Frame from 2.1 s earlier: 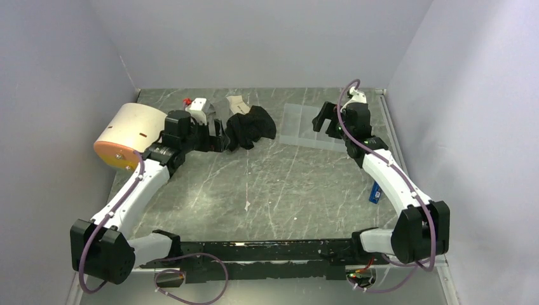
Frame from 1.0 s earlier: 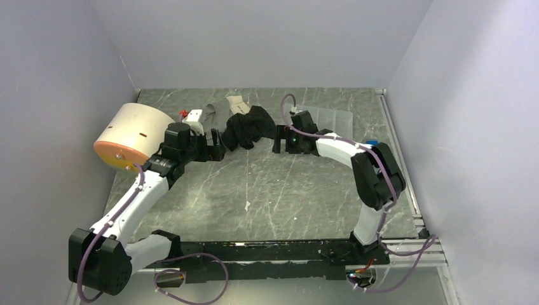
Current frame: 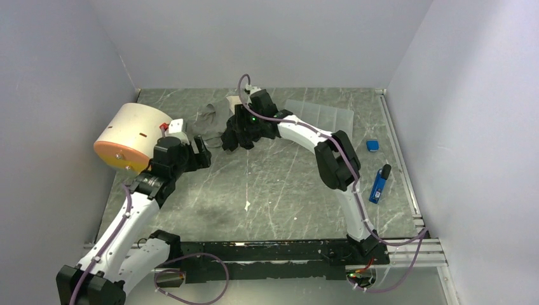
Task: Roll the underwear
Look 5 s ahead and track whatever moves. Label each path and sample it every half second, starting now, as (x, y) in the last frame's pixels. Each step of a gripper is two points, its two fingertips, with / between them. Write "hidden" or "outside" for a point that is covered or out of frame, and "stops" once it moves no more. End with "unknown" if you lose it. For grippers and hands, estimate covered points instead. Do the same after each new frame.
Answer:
black striped underwear: (248, 129) (246, 130) (245, 192) (245, 220) (248, 215) (258, 195) (259, 195) (259, 195) (259, 186) (260, 162) (263, 187)
robot's left gripper: (190, 156)/(210, 153) (187, 160)/(206, 157) (183, 164)/(205, 159) (188, 177)/(210, 171) (197, 189)/(216, 183) (203, 188)/(221, 182) (218, 188)/(231, 183) (234, 187)/(241, 186) (241, 180)/(241, 180) (208, 144)/(208, 144) (210, 157)/(211, 157)
robot's right gripper: (234, 129)/(248, 126) (233, 123)/(234, 123) (237, 178)/(242, 174) (247, 176)/(264, 171) (260, 175)/(264, 173) (293, 145)/(293, 145) (291, 163)/(291, 163) (289, 162)/(289, 162) (288, 155)/(289, 155) (306, 145)/(306, 145) (308, 147)/(308, 147)

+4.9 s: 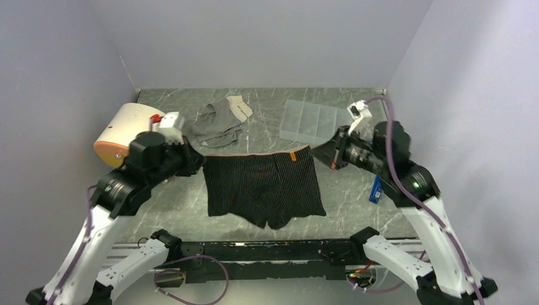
black striped underwear: (264, 186) (260, 193) (260, 193) (260, 193) (262, 195) stops
robot's left gripper: (205, 157)/(205, 157) (221, 162)/(230, 162) (207, 168)/(229, 167) (202, 186)/(224, 181) (199, 191)/(221, 184) (200, 197)/(221, 190) (206, 208)/(221, 201) (211, 211)/(222, 205) (212, 212)/(218, 209) (212, 213)/(216, 211) (212, 214)/(220, 211)
robot's right gripper: (310, 150)/(310, 150) (297, 155)/(306, 156) (304, 173)/(319, 175) (307, 198)/(317, 199) (309, 204)/(310, 204) (307, 197)/(320, 200) (266, 166)/(277, 166) (243, 166)/(253, 165) (225, 164)/(235, 162) stops

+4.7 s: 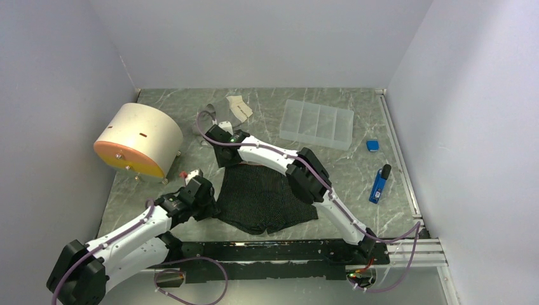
black striped underwear: (264, 197) (264, 197) (264, 197) (266, 197) (276, 196) (283, 197) stops
robot's left gripper: (211, 213)/(219, 210) (213, 215)/(219, 212) (213, 214)/(213, 214) (218, 204)/(218, 204) (250, 196)/(250, 196) (294, 198)/(294, 198) (306, 197)/(306, 197) (294, 193)/(311, 197) (243, 205)/(264, 206) (252, 215)/(269, 214) (257, 221)/(269, 219)
robot's right gripper: (224, 165)/(232, 163) (226, 165)/(231, 164) (226, 165)/(226, 165) (227, 163)/(227, 163) (258, 151)/(258, 151) (284, 153)/(285, 153) (292, 157)/(293, 157) (299, 150)/(309, 152) (306, 182)/(319, 186) (309, 202)/(318, 206) (313, 209)/(316, 211)

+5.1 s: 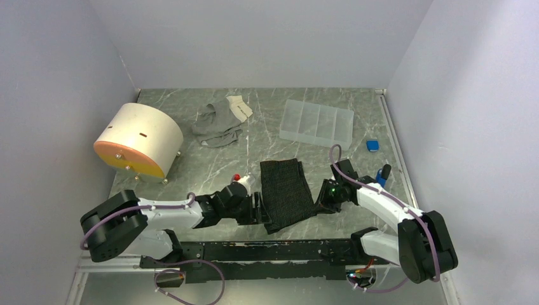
robot's left gripper: (260, 222)/(271, 221) (266, 227)/(269, 226) (264, 227)/(264, 227) (251, 229)/(251, 229) (248, 230)/(248, 230) (242, 227)/(249, 228) (244, 199)/(259, 201) (267, 169)/(272, 170) (268, 169)/(271, 170) (269, 163)/(277, 165) (262, 168)/(273, 171)
robot's right gripper: (313, 209)/(316, 211) (314, 209)/(317, 211) (309, 190)/(319, 194) (293, 166)/(300, 168) (294, 167)/(295, 167) (296, 167)/(301, 168) (296, 168)/(301, 169) (290, 181)/(291, 181) (295, 185)/(297, 186) (298, 174)/(307, 176) (295, 171)/(305, 173)

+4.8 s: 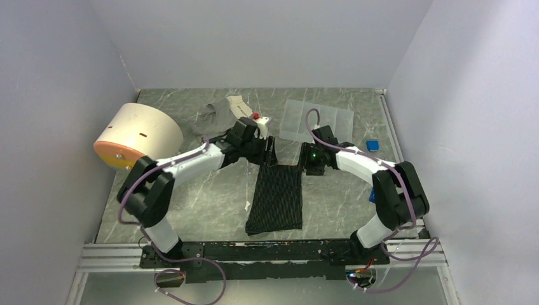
black striped underwear: (277, 200) (277, 200) (277, 200) (277, 200) (277, 200) (277, 200) (277, 199) (273, 199) (268, 200) stops
robot's left gripper: (267, 160)/(278, 163) (265, 181)/(276, 185) (279, 198)/(290, 205) (296, 213)/(308, 222) (297, 219)/(307, 228) (301, 221)/(303, 223) (299, 222)/(299, 222) (293, 216)/(293, 216) (275, 214)/(275, 214) (261, 214)/(261, 214) (255, 215)/(255, 215)
robot's right gripper: (296, 170)/(307, 173) (295, 169)/(301, 171) (296, 169)/(298, 169) (297, 170)/(298, 171) (297, 170)/(299, 171) (297, 170)/(299, 171) (298, 170)/(299, 171) (293, 166)/(294, 166) (280, 162)/(281, 162) (269, 162)/(271, 163) (265, 164)/(269, 164)

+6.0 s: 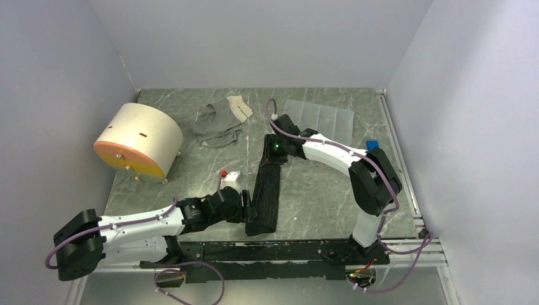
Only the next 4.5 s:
black striped underwear: (264, 199) (264, 199) (264, 199) (264, 199) (264, 199) (257, 194) (250, 190) stops
robot's left gripper: (243, 212)/(256, 213) (245, 205)/(257, 206) (237, 203)/(251, 202) (232, 201)/(247, 200) (232, 206)/(247, 205) (221, 203)/(240, 201) (199, 191)/(220, 183) (210, 210)/(229, 202) stops
robot's right gripper: (261, 164)/(266, 165) (260, 175)/(261, 175) (256, 167)/(259, 168) (259, 189)/(261, 189) (266, 192)/(278, 192) (262, 224)/(270, 224) (231, 205)/(243, 207) (264, 177)/(280, 178) (265, 167)/(280, 165) (268, 167)/(272, 166)

